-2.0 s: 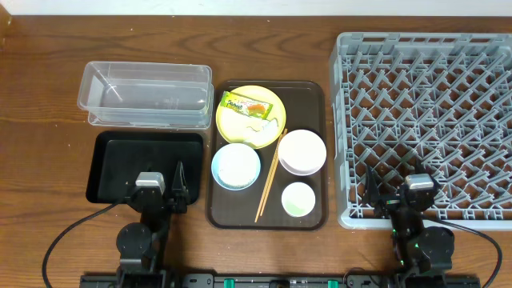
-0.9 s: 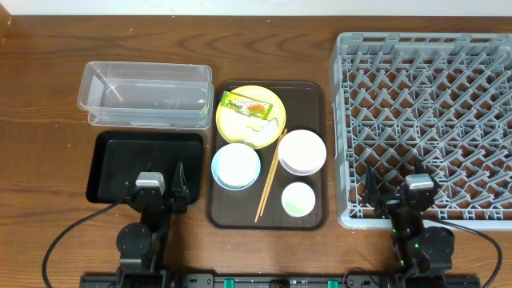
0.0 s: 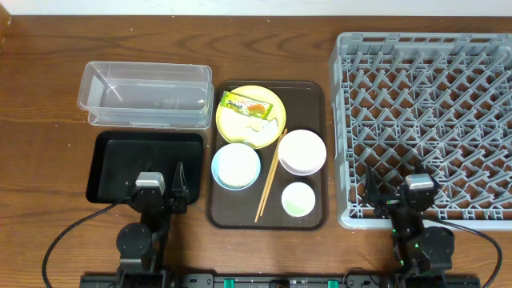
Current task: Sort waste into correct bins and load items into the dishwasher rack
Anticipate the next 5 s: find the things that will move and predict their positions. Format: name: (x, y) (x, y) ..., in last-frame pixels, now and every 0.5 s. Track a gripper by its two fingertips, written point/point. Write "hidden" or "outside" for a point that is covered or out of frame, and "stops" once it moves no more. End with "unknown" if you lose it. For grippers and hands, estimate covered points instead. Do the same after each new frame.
blue bowl: (236, 166) (236, 166) (236, 166) (236, 166) (236, 166) (236, 166) (236, 166) (235, 165) (228, 163) (183, 156) (180, 154)
white rice: (237, 166) (237, 166) (237, 166) (237, 166) (237, 166) (237, 166) hidden hidden hidden (182, 160) (172, 166)
robot's left gripper: (152, 164)/(179, 164) (152, 165)/(179, 165) (152, 171)/(179, 169) (161, 174)/(188, 171) (191, 144)/(215, 144) (242, 154)/(264, 161) (254, 168)/(267, 173) (259, 174)/(261, 175) (252, 169)/(253, 169) (202, 153)/(203, 153) (187, 142)/(187, 142)
robot's right gripper: (368, 166)/(413, 161) (369, 165)/(412, 162) (375, 165)/(420, 164) (375, 160)/(420, 160) (374, 153)/(419, 154) (374, 153)/(419, 153) (374, 153)/(419, 154) (374, 154)/(419, 155) stops

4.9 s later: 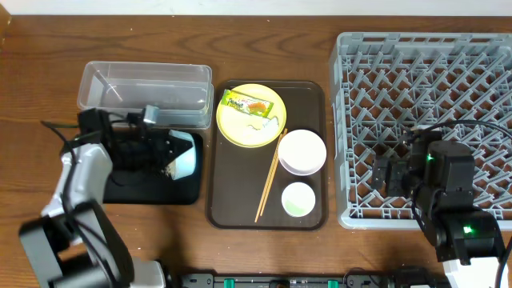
blue bowl: (181, 154) (174, 152) (167, 154) (161, 155) (162, 154) (192, 155) (218, 163) (228, 174) stops
robot's left gripper: (190, 145)/(190, 145) (173, 137)/(173, 137) (154, 137)/(154, 136) (154, 137)/(153, 136) (153, 136)/(152, 135) (189, 134)/(190, 133) (249, 175)/(249, 175) (244, 180)/(253, 183) (241, 153)/(264, 162) (254, 106)/(277, 118) (255, 122)/(273, 131)

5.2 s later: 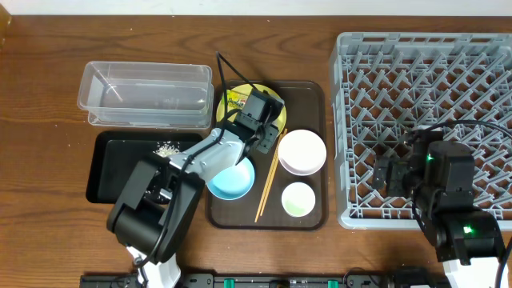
green snack wrapper: (249, 104) (243, 105) (243, 107) (245, 110) (245, 110) (245, 110) (245, 111) (244, 111) (237, 114) (207, 106) (174, 100)
robot's left gripper: (257, 126)/(268, 131) (260, 128)/(260, 129) (197, 82)/(198, 82) (175, 81)/(194, 80) (236, 111)/(253, 106) (233, 112)/(252, 105) (234, 111)/(253, 103) (240, 111)/(243, 110) (237, 110)/(238, 110) (207, 87)/(208, 86) (155, 82)/(167, 73)

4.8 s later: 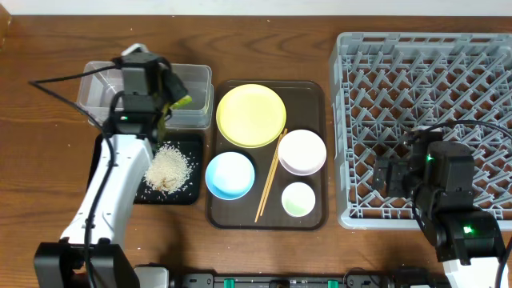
green snack wrapper: (170, 98) (181, 103) stops
white cup: (298, 199) (298, 199) (298, 199) (298, 199) (296, 177) (291, 141) (296, 124) (301, 130) (305, 134) stops
robot's left gripper: (165, 79)/(167, 78) (157, 84)/(173, 75) (207, 142)/(239, 142) (255, 176)/(283, 184) (278, 195)/(279, 196) (266, 147)/(267, 147) (291, 132)/(291, 132) (297, 139)/(297, 138) (297, 140)/(298, 140) stops
robot's right gripper: (375, 159)/(420, 159) (375, 159)/(420, 159) (375, 159)/(420, 159) (375, 159)/(420, 160) (375, 160)/(420, 161) (371, 155)/(416, 155) (321, 167)/(346, 147) (311, 158)/(318, 131) (312, 153)/(317, 134) (312, 154)/(317, 128) (312, 154)/(316, 129)

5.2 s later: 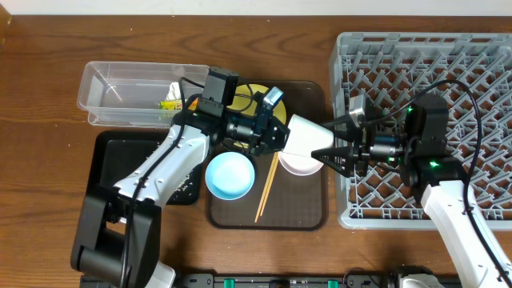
white cup: (309, 138) (309, 138) (309, 138) (309, 135) (350, 133) (412, 135) (437, 165) (440, 174) (438, 178) stops
robot's left gripper: (301, 143)/(301, 143) (301, 143)/(301, 143) (301, 143)/(301, 143) (287, 149)/(296, 144) (235, 142)/(250, 139) (190, 143)/(208, 139) (188, 143)/(207, 139) (187, 143)/(207, 139) (183, 151)/(207, 145) (172, 163)/(197, 157) (171, 162)/(196, 157)
robot's right gripper: (312, 153)/(316, 129) (312, 154)/(316, 131) (312, 153)/(316, 133) (312, 146)/(319, 131) (333, 137)/(349, 130) (420, 138)/(447, 142) (439, 159)/(464, 167) (429, 163)/(458, 172) (423, 136)/(457, 147) (329, 109)/(359, 102) (300, 137)/(324, 126)

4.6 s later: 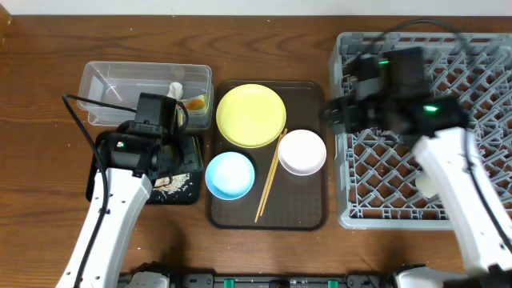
pale pink bowl: (302, 152) (300, 150) (299, 148) (317, 117) (360, 63) (384, 41) (383, 48) (382, 56) (383, 50) (379, 52) (379, 53)
robot's right gripper: (318, 114)/(348, 106) (301, 138)/(324, 128) (314, 140)/(317, 139) (333, 113)/(333, 113) (400, 55)/(400, 55) (415, 45)/(415, 45) (402, 61)/(402, 61) (399, 69)/(399, 69) (402, 58)/(402, 58) (396, 63)/(396, 63) (398, 63)/(398, 63)

